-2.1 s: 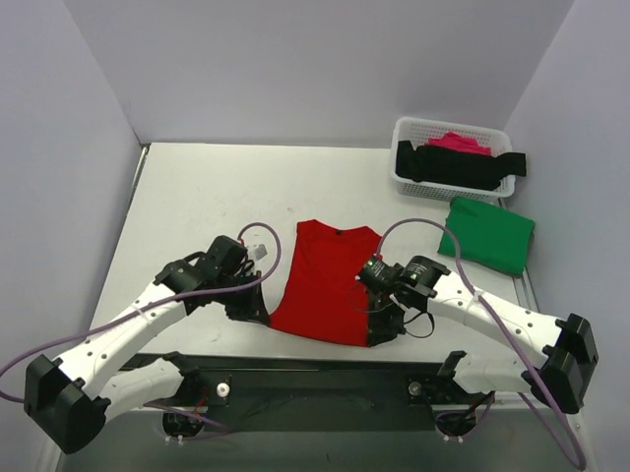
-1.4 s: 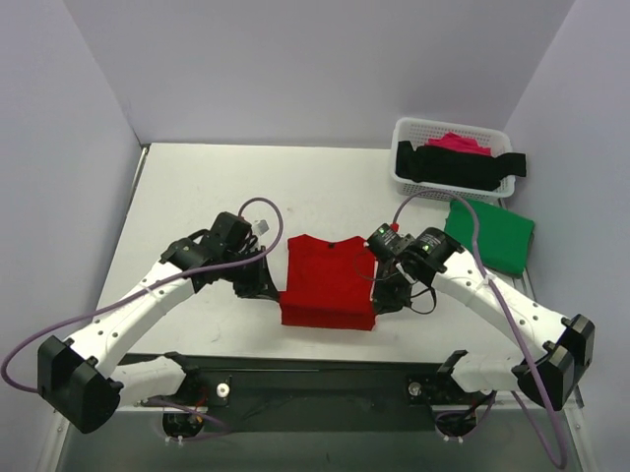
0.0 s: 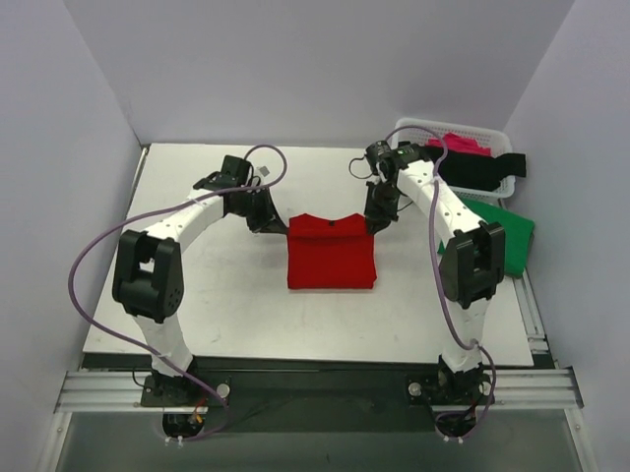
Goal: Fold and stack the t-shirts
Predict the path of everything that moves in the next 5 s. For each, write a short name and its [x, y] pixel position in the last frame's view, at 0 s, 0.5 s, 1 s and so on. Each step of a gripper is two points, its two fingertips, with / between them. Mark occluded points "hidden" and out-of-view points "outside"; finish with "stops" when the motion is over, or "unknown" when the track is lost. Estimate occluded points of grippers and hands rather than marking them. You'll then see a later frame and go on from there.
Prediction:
red t-shirt: [331, 252] [331, 254] [329, 259] [320, 288] [318, 296] [321, 293] [322, 289] [322, 282] stops
robot's left gripper: [287, 230]/[287, 230] [285, 241]/[285, 241] [275, 280]/[275, 280] [262, 309]/[262, 309] [258, 318]/[258, 318] [265, 304]/[265, 304] [270, 285]/[270, 285] [272, 249]/[278, 246] [259, 261]/[282, 249] [265, 276]/[280, 269] [273, 279]/[283, 273]
robot's right gripper: [370, 232]/[371, 232] [374, 251]/[375, 251] [372, 298]/[372, 298] [366, 334]/[366, 334] [365, 335]/[366, 335] [370, 315]/[370, 315] [371, 295]/[372, 295] [363, 251]/[367, 252] [356, 256]/[382, 262] [351, 289]/[374, 299] [345, 276]/[365, 286]

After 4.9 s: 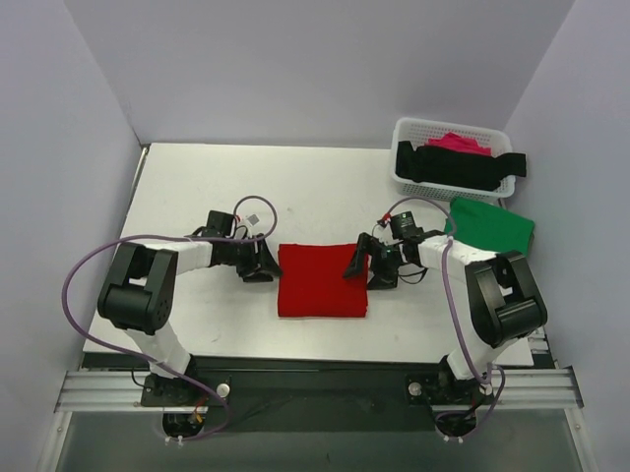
red t-shirt: [323, 281] [321, 280] [332, 279] [368, 274] [417, 259] [449, 236] [463, 216] [473, 220] [478, 229] [484, 237] [486, 237]
robot's left gripper: [271, 279]/[283, 273] [281, 280]/[284, 279] [282, 280]/[291, 275] [278, 277]/[290, 271] [274, 284]/[286, 278] [270, 293]/[282, 288] [271, 293]/[283, 287] [271, 293]/[283, 288] [267, 292]/[280, 287] [259, 272]/[274, 268] [239, 264]/[258, 259]
robot's right gripper: [345, 277]/[365, 287] [337, 273]/[353, 282] [345, 281]/[346, 281] [385, 263]/[387, 263] [433, 247]/[436, 247] [466, 214]/[469, 214] [472, 198]/[475, 199] [486, 205]/[488, 205] [502, 214]/[504, 215] [493, 226]/[528, 238] [463, 235]/[501, 250]

